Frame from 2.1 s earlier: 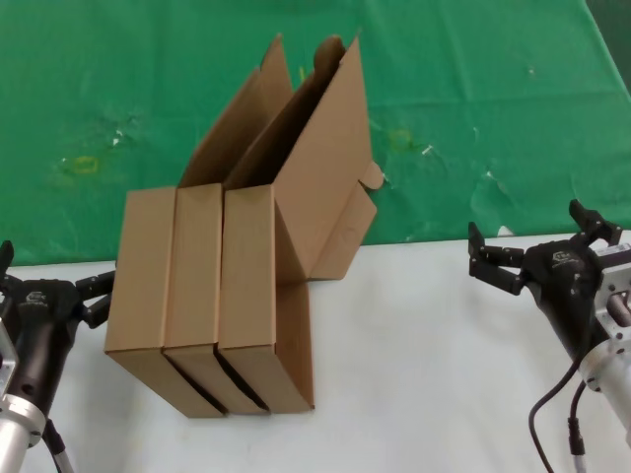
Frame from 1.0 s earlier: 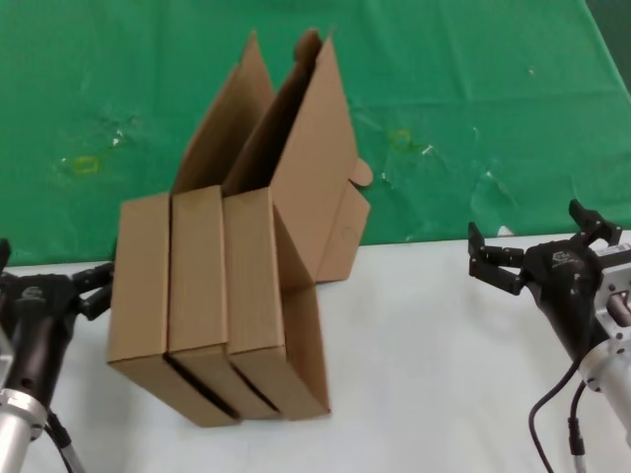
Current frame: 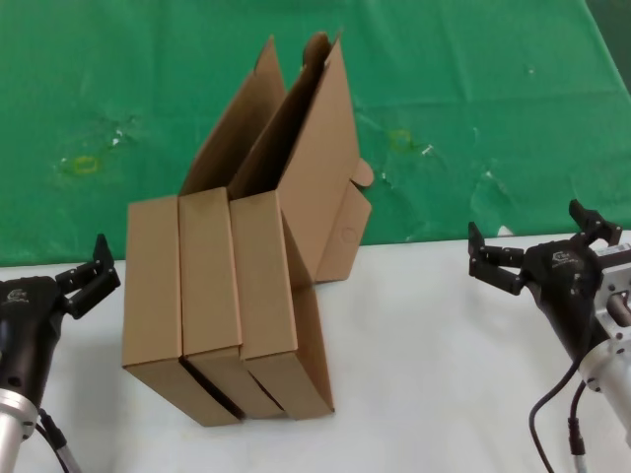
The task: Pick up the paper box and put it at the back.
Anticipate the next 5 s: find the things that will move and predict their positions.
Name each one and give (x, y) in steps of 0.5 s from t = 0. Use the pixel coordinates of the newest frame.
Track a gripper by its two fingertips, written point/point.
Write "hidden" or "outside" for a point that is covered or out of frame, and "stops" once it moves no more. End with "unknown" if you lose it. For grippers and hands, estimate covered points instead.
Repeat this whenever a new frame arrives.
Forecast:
open brown cardboard box: (295, 243) (295, 243) (295, 243) (295, 243) (295, 243) (295, 243) (295, 243) (295, 243) (295, 243) (296, 241) (321, 216)
robot's left gripper: outside/(94, 239) outside/(90, 237) (5, 244)/(79, 233) (28, 236)/(59, 231) (38, 233)/(50, 231) stops
robot's right gripper: (472, 228)/(569, 207) (472, 228)/(569, 207) (444, 239)/(535, 207) (377, 371)/(417, 270) (345, 433)/(355, 312) (316, 431)/(324, 313) (314, 444)/(320, 329) (311, 444)/(315, 343) (298, 406)/(300, 354) (295, 390)/(296, 367) (304, 382)/(305, 373)

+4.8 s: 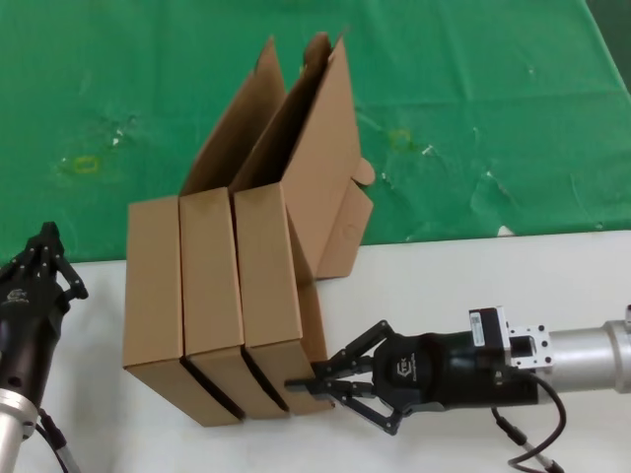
open brown cardboard box: (298, 236) (355, 185) (483, 94) (525, 86) (533, 79) (535, 75) (537, 71) (542, 69) (528, 94) (525, 104) (525, 104)
robot's right gripper: (295, 386)/(296, 375) (360, 325)/(361, 316) (477, 200)/(478, 193) (527, 184)/(526, 178) (534, 175)/(533, 169) (544, 175)/(543, 169) (531, 167)/(531, 162) (538, 164)/(537, 159) (538, 169)/(538, 161) (539, 177)/(538, 152) (542, 189)/(539, 137)

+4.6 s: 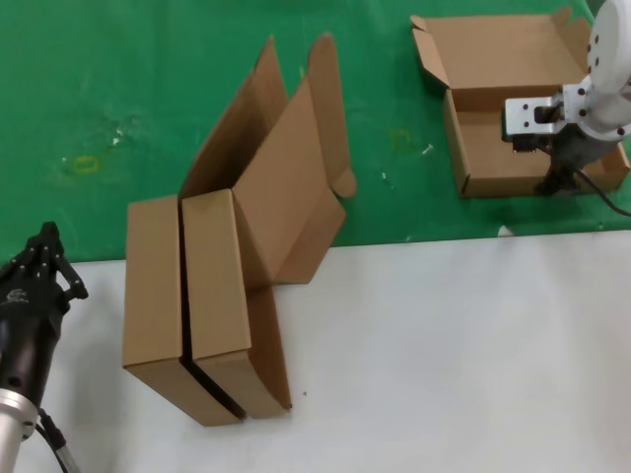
robot's left gripper: (40, 232)/(48, 231) (35, 234)/(53, 231) (23, 237)/(64, 231) outside/(84, 235) outside/(92, 238) outside/(97, 239) outside/(102, 240) outside/(106, 242) outside/(111, 243) (2, 248)/(115, 245) (3, 248)/(116, 245)
robot's right gripper: (540, 180)/(538, 149) (542, 191)/(539, 135) (545, 200)/(541, 122) (546, 202)/(541, 119) (544, 203)/(539, 119) (452, 232)/(457, 151) (371, 252)/(397, 174) (345, 249)/(397, 182) (378, 237)/(453, 189) (455, 229)/(550, 205) (469, 229)/(565, 208)

